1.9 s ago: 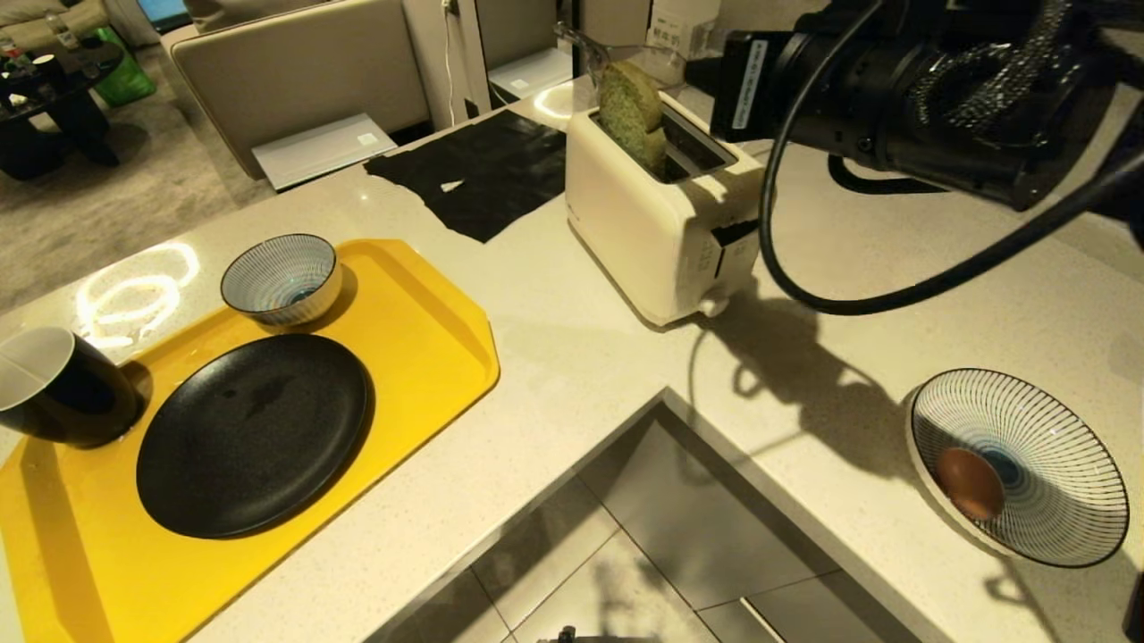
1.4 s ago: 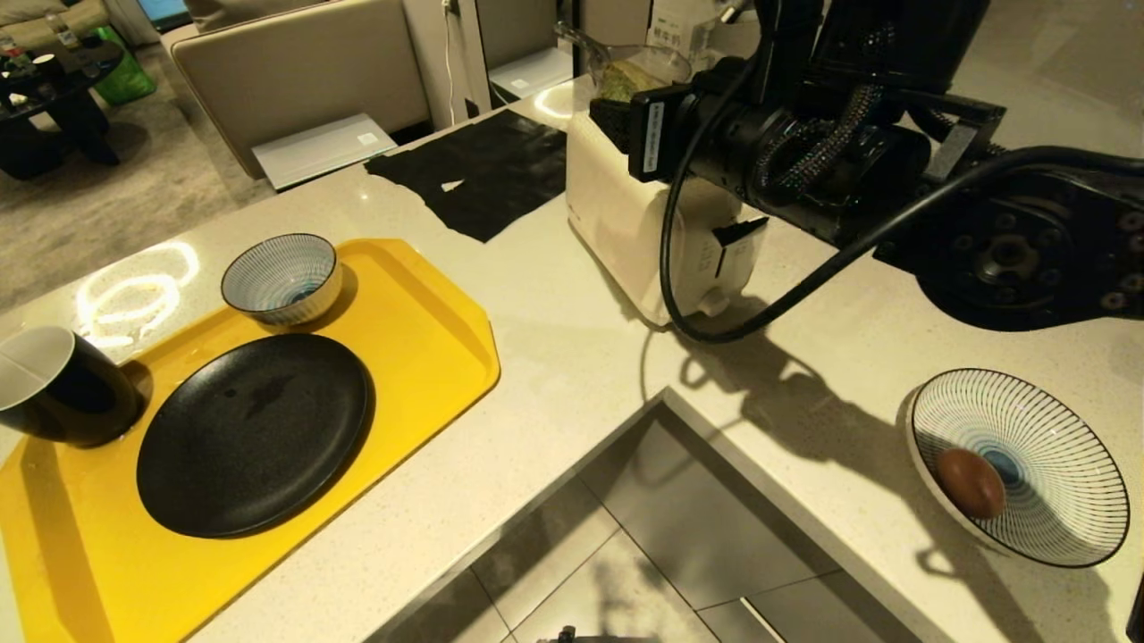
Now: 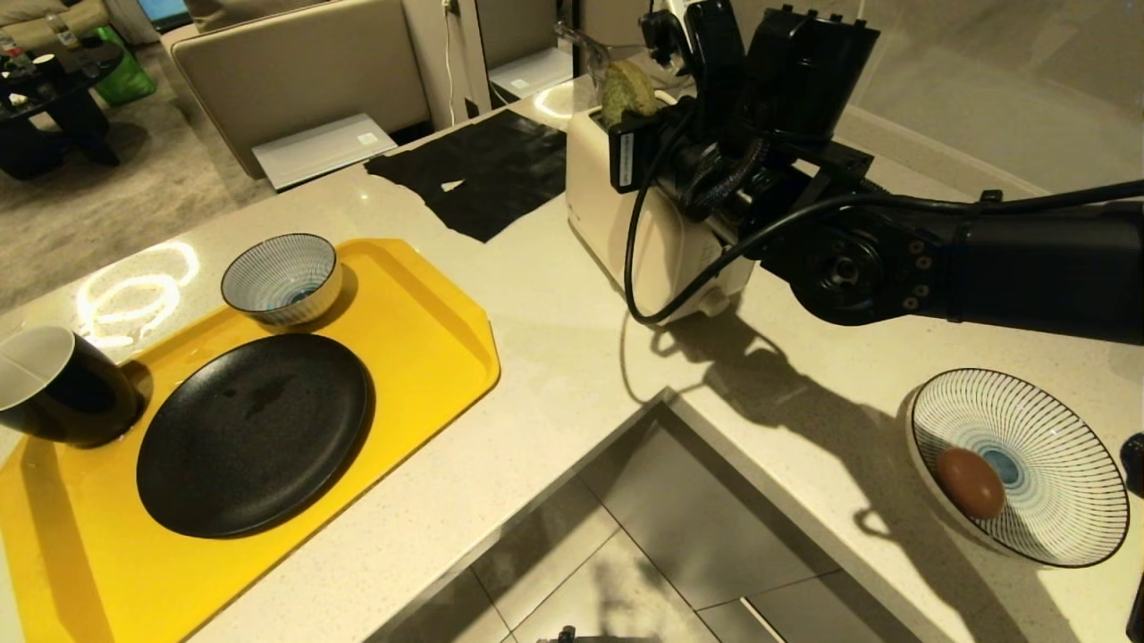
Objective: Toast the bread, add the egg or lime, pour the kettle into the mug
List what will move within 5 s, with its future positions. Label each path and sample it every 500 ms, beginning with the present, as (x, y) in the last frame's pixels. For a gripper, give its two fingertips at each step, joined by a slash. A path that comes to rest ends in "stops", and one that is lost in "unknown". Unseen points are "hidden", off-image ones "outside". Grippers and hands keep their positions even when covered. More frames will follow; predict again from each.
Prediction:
green bread slice: (633, 130) (634, 78) (649, 67) (761, 55) (905, 77) (963, 120) (957, 120) (932, 124) (915, 131) (898, 138) (862, 146)
brown egg: (969, 482) (969, 482) (969, 482) (969, 482) (969, 482) (965, 476) (919, 389) (904, 363) hidden hidden hidden
robot's right gripper: (632, 117)/(636, 116) (649, 19)/(654, 19) outside outside (960, 19)/(966, 19) (989, 61)/(994, 60) (982, 65)/(987, 64) (950, 73)/(955, 72) (922, 85)/(928, 85) (915, 90)/(921, 89) (879, 111)/(884, 110)

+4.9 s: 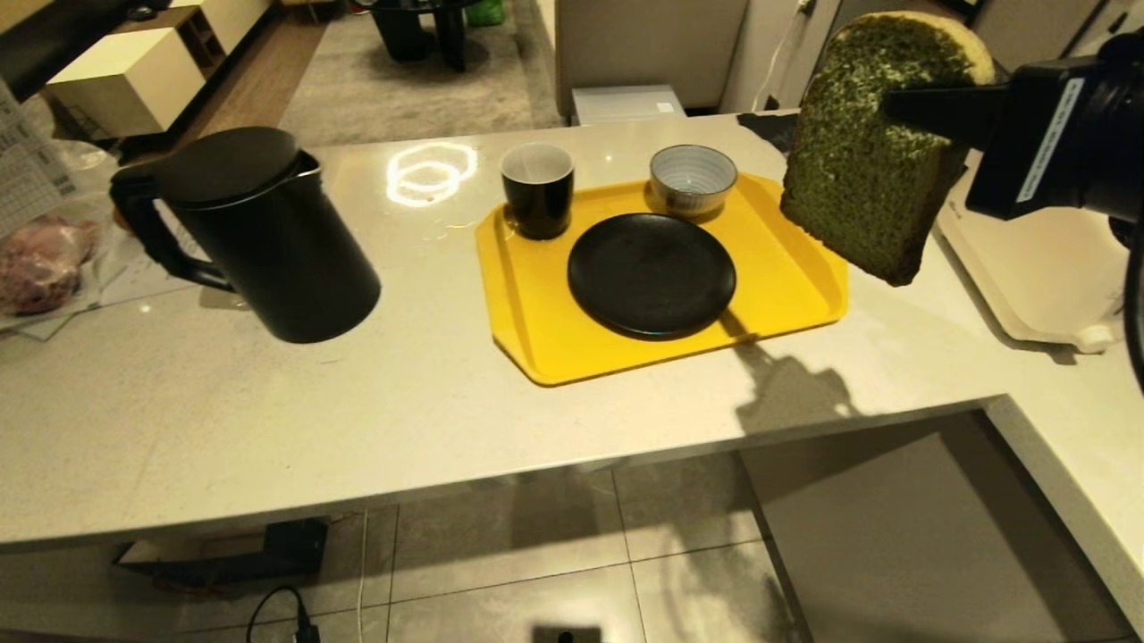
green bread slice: (883, 145) (744, 170) (684, 244) (683, 256) (694, 263) (702, 268) (708, 279) stops
robot's right gripper: (895, 104)/(900, 103) (743, 132)/(747, 131) (679, 218)/(683, 218) (704, 228)/(707, 229) (724, 238)/(727, 238) (723, 232)/(766, 235) (732, 229)/(799, 231) (769, 204)/(813, 202) (861, 156)/(863, 156) (1004, 227)/(1006, 226) (1093, 290)/(1095, 290)

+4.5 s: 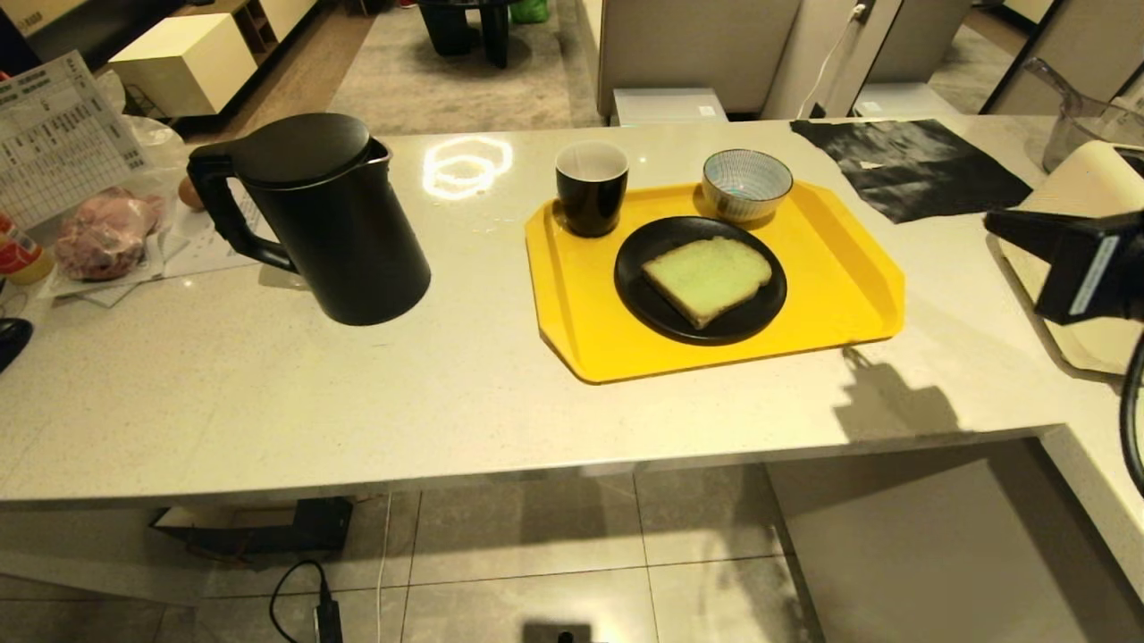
green bread slice: (708, 279) (708, 279) (708, 279) (708, 279) (708, 279) (708, 279) (708, 279) (708, 279) (604, 277) (435, 311) (247, 357)
robot's right gripper: (993, 220)/(995, 220) (1088, 288)/(1090, 288) outside outside outside outside stops

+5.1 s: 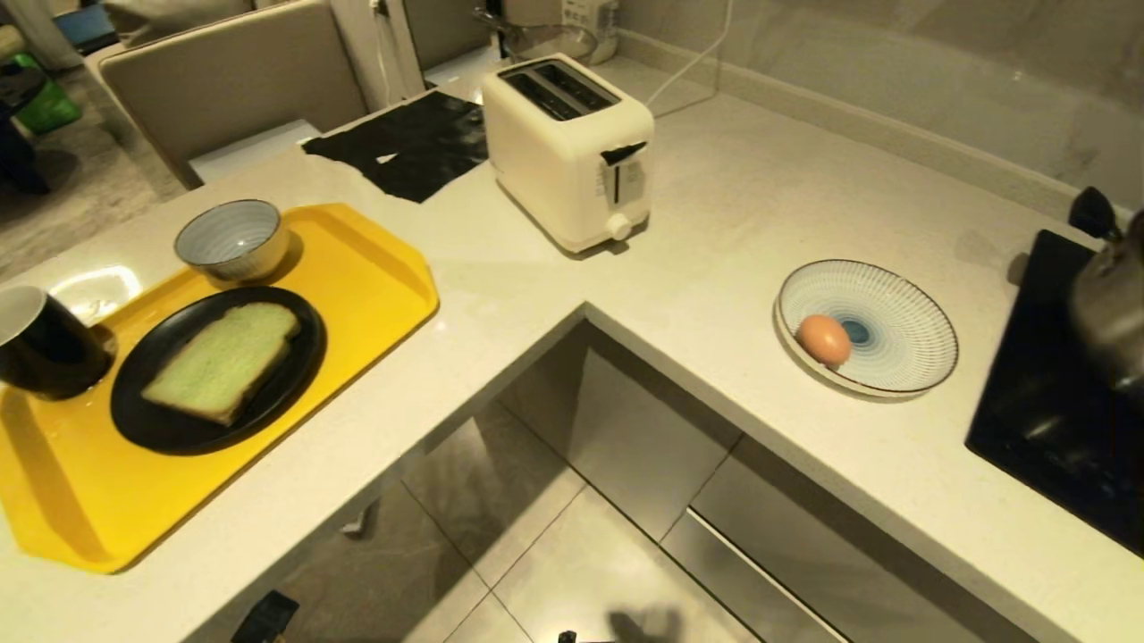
green bread slice: (222, 363) (154, 398) (86, 434) (59, 448) stops
brown egg: (822, 339) (766, 329) (711, 319) (688, 314) stops
robot's right gripper: outside outside outside outside (943, 230)/(944, 230) (795, 217)/(803, 216) (700, 239)/(747, 233) (677, 279)/(743, 259) (668, 296)/(741, 272) (666, 316)/(739, 290) (667, 319)/(740, 293)

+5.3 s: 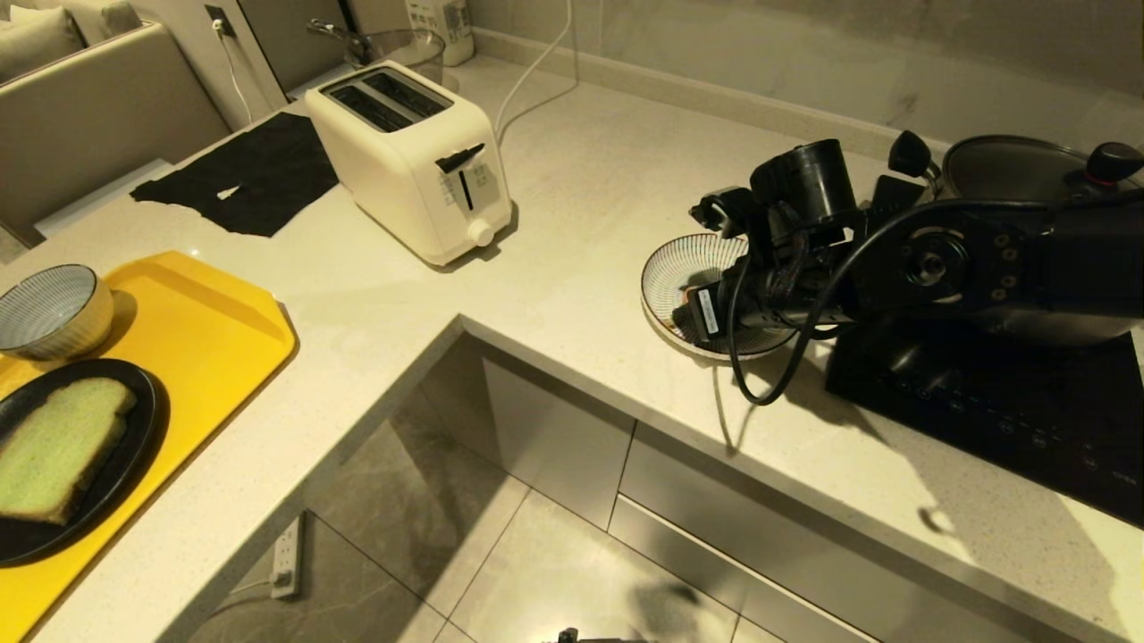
green bread slice: (59, 448) (59, 448) (59, 448) (59, 448) (59, 448) (59, 448) (150, 400) (314, 333) (507, 287) (674, 279) (702, 283)
brown egg: (699, 309) (706, 287) (713, 274) (738, 271) (843, 287) (932, 267) (958, 259) (957, 262) (956, 261) (953, 260) (903, 223)
robot's right gripper: (681, 315)/(724, 300) (692, 291)/(724, 281) (695, 273)/(727, 264) (717, 271)/(751, 261) (800, 309)/(838, 298) (905, 252)/(947, 245) (916, 259)/(958, 253) (913, 261)/(956, 255) (913, 259)/(955, 253) (912, 262)/(954, 256) (899, 243)/(940, 238)

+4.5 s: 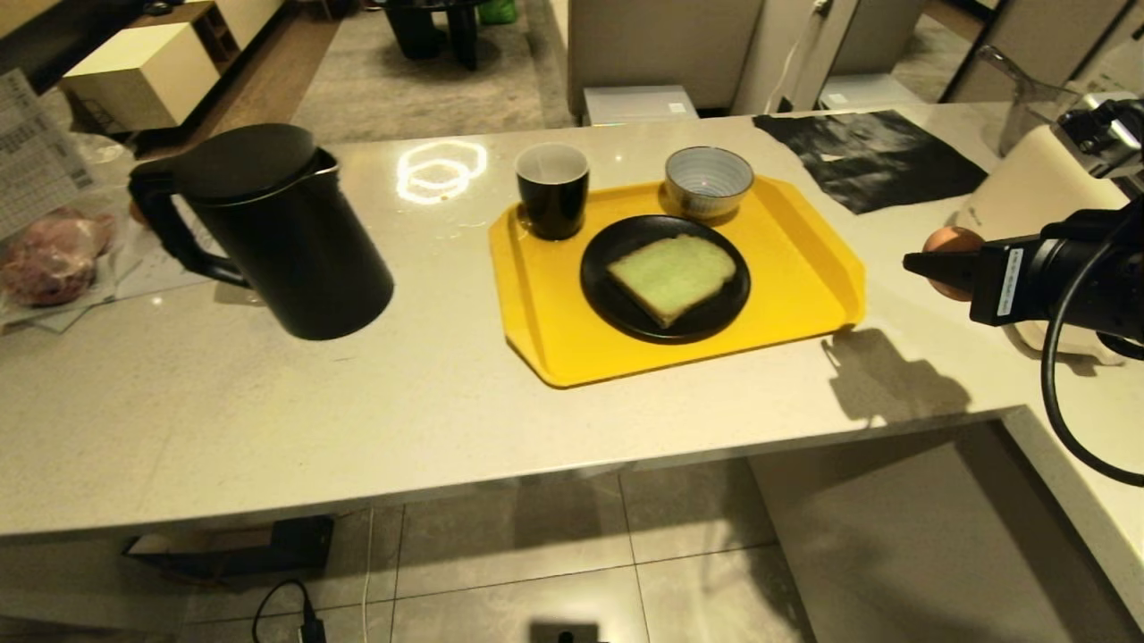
green bread slice: (672, 279) (700, 283) (727, 288) (738, 289) stops
brown egg: (956, 263) (906, 225) (856, 188) (801, 148) (776, 157) (775, 174) (781, 178) (786, 182) (784, 187) (782, 192) (779, 197)
robot's right gripper: (912, 262)/(954, 256) (901, 246)/(942, 241) (838, 198)/(876, 193) (769, 152)/(804, 149) (741, 167)/(774, 164) (762, 161)/(796, 159) (768, 169)/(801, 167) (768, 182)/(800, 179) (758, 182)/(808, 178) (754, 172)/(823, 167) (792, 129)/(831, 129)

